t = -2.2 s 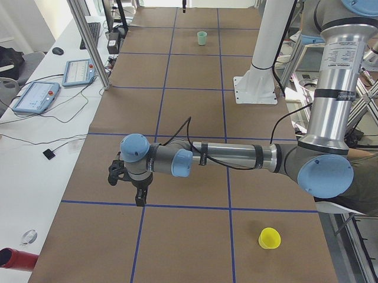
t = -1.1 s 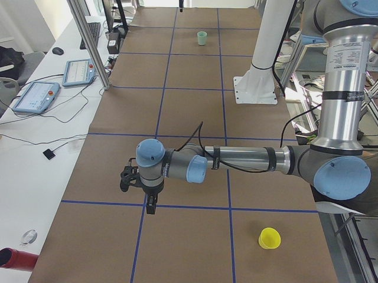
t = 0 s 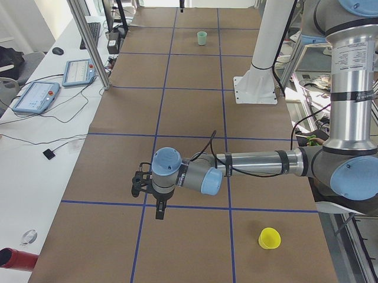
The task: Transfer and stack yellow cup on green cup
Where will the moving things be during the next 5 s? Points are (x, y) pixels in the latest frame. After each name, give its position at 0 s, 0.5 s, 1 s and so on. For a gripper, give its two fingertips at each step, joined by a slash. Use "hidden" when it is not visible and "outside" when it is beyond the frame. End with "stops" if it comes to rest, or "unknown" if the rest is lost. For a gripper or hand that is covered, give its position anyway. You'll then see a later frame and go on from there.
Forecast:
robot's left gripper: (160, 215)/(163, 193) (162, 215)/(165, 193) (168, 212)/(165, 191) (177, 209)/(167, 190) (185, 215)/(171, 201) (199, 229)/(181, 219) (225, 226)/(204, 226) (244, 213)/(223, 218) (253, 218)/(235, 226) (262, 220)/(245, 229) (268, 229)/(251, 238)
robot's right gripper: (181, 15)/(182, 11) (182, 16)/(183, 12) (183, 16)/(183, 12) (183, 18)/(184, 14) (183, 20)/(184, 16) (184, 22)/(184, 18) (184, 25)/(184, 21) (185, 27)/(184, 23) stops

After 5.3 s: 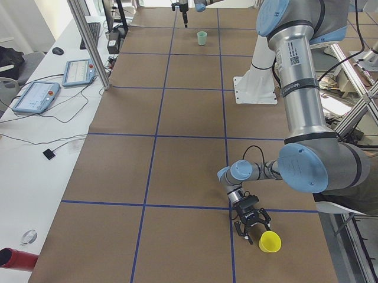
yellow cup: (270, 242) (270, 242) (270, 243) (271, 244) (275, 250) (265, 260) (254, 270) (209, 235) (164, 200) (145, 160) (145, 115)
robot's left gripper: (270, 235)/(253, 244) (275, 237)/(258, 248) (278, 239)/(262, 250) (279, 243)/(264, 253) (282, 251)/(270, 260) (286, 272)/(270, 279) (264, 277)/(246, 280) (207, 255)/(191, 252) (162, 216)/(152, 208) (133, 159)/(129, 149) (138, 118)/(139, 110)
robot's right gripper: (185, 30)/(184, 26) (186, 30)/(184, 26) (186, 31)/(185, 27) (186, 31)/(185, 27) (186, 30)/(184, 27) (185, 30)/(184, 27) (183, 31)/(182, 27) (180, 31)/(179, 27) (176, 31)/(175, 28) (170, 34)/(169, 30) (164, 38)/(164, 34)

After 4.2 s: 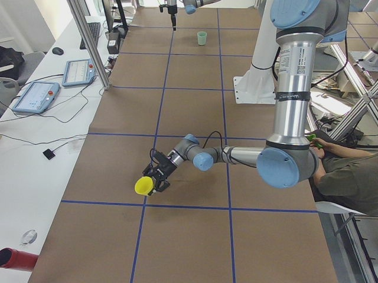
yellow cup: (145, 186) (145, 141) (146, 99) (160, 85) (172, 73) (177, 71) (182, 70) (186, 69) (188, 68) (190, 68) (191, 67)
robot's left gripper: (147, 194)/(140, 184) (129, 136)/(128, 127) (145, 106)/(147, 98) (159, 88)/(165, 81) (169, 76)/(177, 72) (174, 74)/(182, 70) (179, 72)/(187, 69) (183, 72)/(191, 68) (186, 70)/(194, 67) stops
robot's right gripper: (174, 33)/(173, 29) (168, 35)/(167, 32) (163, 39)/(162, 35) (161, 42)/(161, 39) (165, 47)/(165, 44) (173, 53)/(172, 50) (180, 58)/(177, 55) (183, 61)/(180, 58) (186, 63)/(183, 60) (187, 64)/(185, 62) (190, 66)/(187, 64)

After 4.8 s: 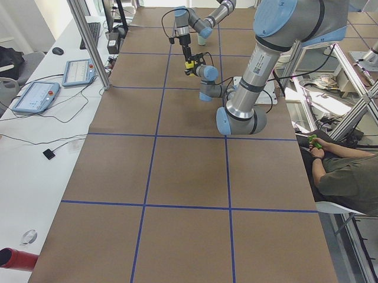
yellow cup: (191, 68) (192, 67) (193, 66) (191, 58) (186, 44) (182, 30) (193, 22) (197, 22) (199, 25) (201, 28) (201, 28)
robot's left gripper: (187, 70)/(195, 67) (187, 70)/(195, 67) (188, 68)/(197, 64) (190, 66)/(201, 62) (189, 67)/(201, 63) (177, 73)/(187, 68) (158, 89)/(166, 80) (151, 94)/(158, 84) stops
robot's right gripper: (189, 65)/(186, 63) (190, 66)/(188, 65) (190, 66)/(189, 65) (189, 61)/(189, 61) (184, 48)/(184, 48) (180, 29)/(180, 29) (193, 20)/(193, 20) (199, 22)/(199, 21) (200, 25)/(200, 24) stops

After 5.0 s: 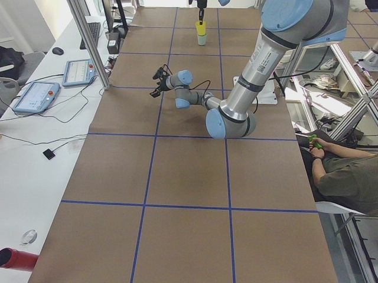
yellow cup: (201, 28) (201, 31) (202, 35) stops
robot's left gripper: (151, 94)/(158, 85) (151, 94)/(158, 85) (149, 98)/(155, 88) (127, 111)/(132, 102) (107, 123)/(116, 115) (104, 139)/(114, 125) (132, 178)/(141, 160) (141, 203)/(149, 184) (145, 212)/(152, 192) (147, 203)/(153, 183) (144, 200)/(152, 180)
robot's right gripper: (200, 27)/(200, 27) (200, 28)/(200, 27) (198, 29)/(199, 25) (187, 28)/(189, 23) (173, 26)/(176, 21) (167, 18)/(170, 14) (167, 14)/(169, 10) (169, 15)/(170, 11) (170, 18)/(170, 14) (170, 19)/(171, 14) (173, 21)/(173, 17)

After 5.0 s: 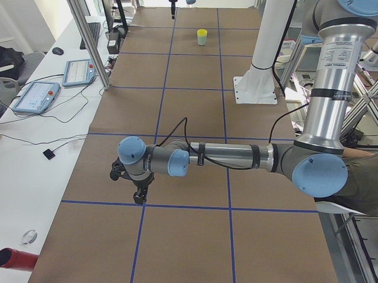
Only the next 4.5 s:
robot's left gripper: (144, 199)/(152, 180) (143, 194)/(151, 174) (142, 192)/(150, 173) (140, 191)/(149, 171) (140, 189)/(149, 170) stops

